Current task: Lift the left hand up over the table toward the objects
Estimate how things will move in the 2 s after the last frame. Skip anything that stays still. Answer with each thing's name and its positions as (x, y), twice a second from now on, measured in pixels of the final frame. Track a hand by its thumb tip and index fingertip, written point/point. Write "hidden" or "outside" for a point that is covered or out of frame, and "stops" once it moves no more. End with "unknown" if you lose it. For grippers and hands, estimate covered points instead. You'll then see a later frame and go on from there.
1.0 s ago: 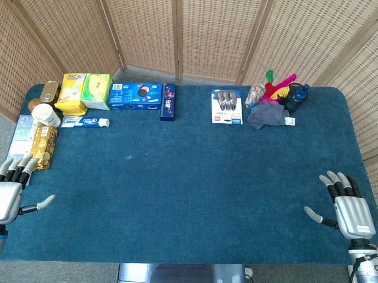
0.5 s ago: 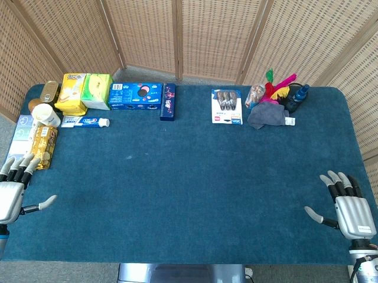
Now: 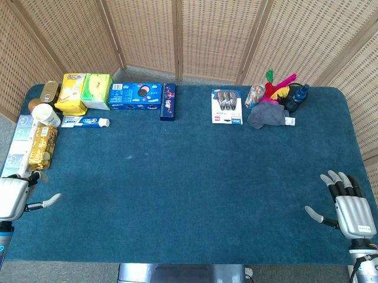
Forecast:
left robot hand: (61, 194)/(47, 180) (63, 196)/(47, 190) (62, 188)/(59, 190) (75, 174)/(70, 187) (90, 162)/(79, 180)

